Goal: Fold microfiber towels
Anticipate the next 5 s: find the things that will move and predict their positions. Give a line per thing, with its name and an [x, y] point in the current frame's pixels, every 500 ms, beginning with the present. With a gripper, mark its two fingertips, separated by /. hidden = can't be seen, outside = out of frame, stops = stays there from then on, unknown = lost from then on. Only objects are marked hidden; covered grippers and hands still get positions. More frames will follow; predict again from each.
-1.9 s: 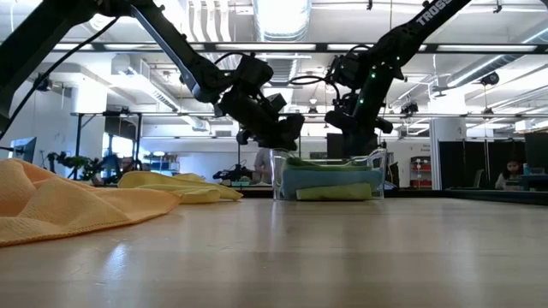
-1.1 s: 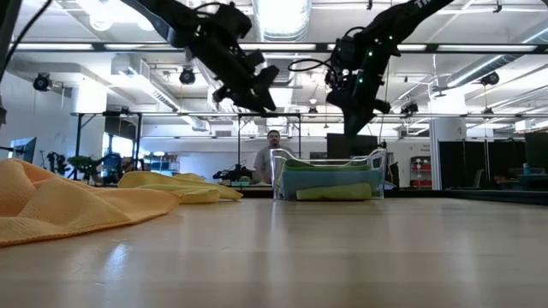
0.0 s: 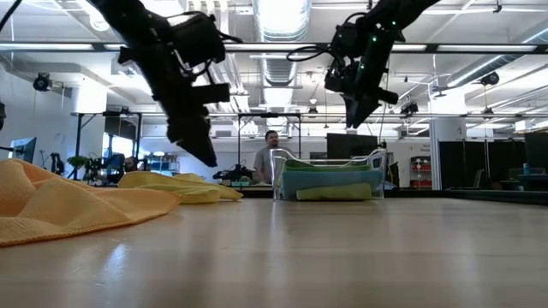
yellow microfiber towel: [180, 187] [180, 187] [180, 187] [183, 185] [197, 175] [209, 158] [219, 137] [230, 115] [219, 120] [228, 115] [236, 117]
robot's left gripper: [214, 160]/[214, 165] [205, 174]/[205, 180] [205, 196]/[205, 204] [204, 199]/[204, 201] [216, 161]/[216, 161] [215, 75]/[215, 75] outside outside outside outside outside
robot's right gripper: [349, 127]/[354, 128] [349, 128]/[353, 128] [349, 128]/[353, 129] [347, 128]/[350, 129] [341, 124]/[344, 125] [349, 119]/[351, 120] [344, 93]/[345, 96] [346, 80]/[345, 85] [300, 24]/[299, 37] outside outside

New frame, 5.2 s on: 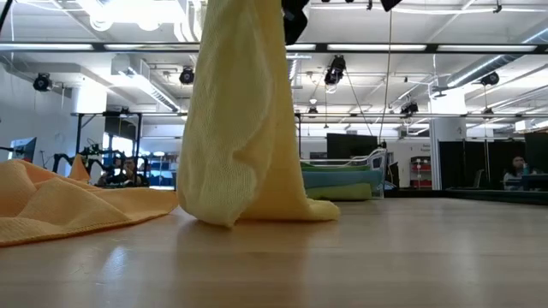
yellow microfiber towel: [240, 118] [235, 120] [231, 121] [233, 120] [237, 118] [251, 121] [261, 122] [272, 114] [277, 107] [268, 109] [275, 106]
robot's right gripper: outside outside outside outside outside outside outside outside/[263, 15] [312, 50]/[306, 66] [316, 93]/[313, 103] [317, 107]/[317, 107]

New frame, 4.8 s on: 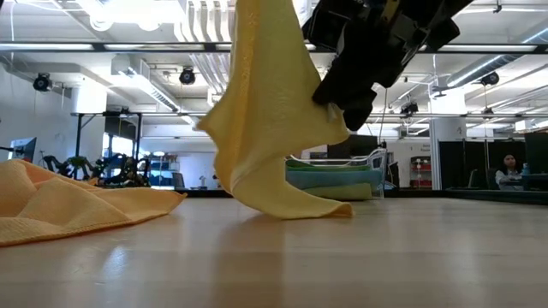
yellow microfiber towel: [271, 108] [280, 104] [313, 81] [342, 65] [356, 75] [348, 125] [338, 171] [330, 190] [331, 192] [336, 196] [338, 201]
robot's left gripper: outside outside outside outside outside outside [245, 88]/[245, 88] [237, 133]/[237, 133] [221, 137]/[221, 137] [215, 158]/[215, 158] [209, 169]/[209, 169]
robot's right gripper: [316, 103]/[314, 108] [352, 96]/[352, 96] [402, 22]/[402, 22] outside outside outside [428, 99]/[428, 99] [411, 158]/[411, 158] [429, 170]/[429, 170] [453, 182]/[453, 182] [461, 185]/[460, 185]

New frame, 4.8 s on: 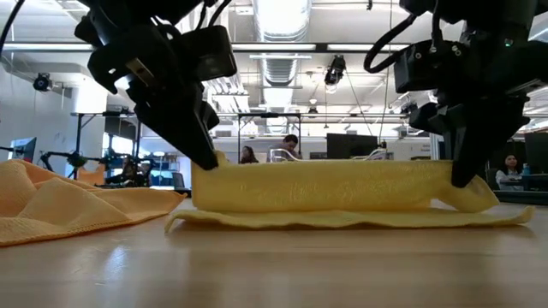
yellow microfiber towel: [338, 198] [338, 205] [338, 210] [339, 211] [344, 213] [347, 215] [348, 216] [346, 212] [335, 204] stops
robot's left gripper: [212, 168]/[212, 168] [199, 165]/[199, 165] [196, 168]/[184, 158] [214, 171]/[209, 165] [227, 199]/[225, 196] [187, 216]/[179, 210] [216, 175]/[213, 171] [240, 109]/[239, 106] [235, 110]/[235, 109] [227, 98]/[225, 99] [213, 79]/[212, 81]
robot's right gripper: [458, 186]/[458, 186] [467, 183]/[463, 183] [478, 180]/[462, 183] [432, 162]/[422, 169] [427, 219]/[420, 221] [440, 215]/[433, 217] [435, 200]/[433, 206] [430, 216]/[432, 217] [397, 206]/[401, 206] [330, 132]/[335, 138] [287, 145]/[293, 151]

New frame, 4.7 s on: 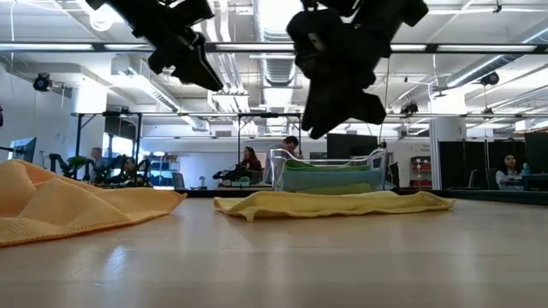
yellow microfiber towel: [332, 204] [332, 205] [331, 206] [336, 208] [378, 217] [467, 217] stops
robot's left gripper: [222, 88]/[221, 90] [209, 79]/[208, 80] [201, 87]/[201, 88] [199, 90]/[199, 90] [190, 95]/[189, 91] [189, 101]/[188, 97] [200, 129]/[195, 126] [260, 116]/[258, 113] [312, 119]/[314, 117] [347, 157]/[352, 158] [371, 167]/[377, 167]
robot's right gripper: [306, 129]/[313, 136] [287, 165]/[290, 167] [270, 197]/[270, 197] [316, 221]/[316, 221] [506, 242]/[506, 242] outside outside [488, 75]/[488, 75] [510, 88]/[510, 88] [527, 105]/[527, 105] [527, 112]/[527, 112]

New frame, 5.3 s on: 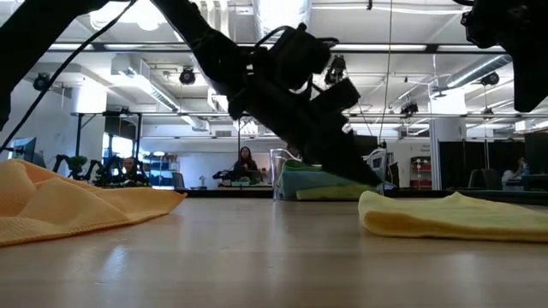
yellow microfiber towel: [467, 217] [430, 215] [394, 213] [376, 213] [361, 214] [347, 214] [336, 216] stops
robot's left gripper: [373, 180]/[378, 182] [334, 220]/[342, 221] [291, 200]/[298, 202] [304, 157]/[310, 154] [310, 204]/[314, 207] [254, 223]/[244, 231] [254, 138]/[237, 143] [246, 149]/[225, 157] [255, 198]/[239, 212] [263, 218]/[249, 236] [259, 225]/[254, 232]
robot's right gripper: [525, 111]/[525, 111] [522, 110]/[522, 110] [522, 110]/[522, 110] [521, 110]/[521, 110] [514, 108]/[514, 108] [506, 104]/[506, 104] [458, 78]/[458, 83] [455, 95]/[427, 106] [443, 181]/[410, 176] [412, 209]/[389, 201] [432, 228]/[405, 220]

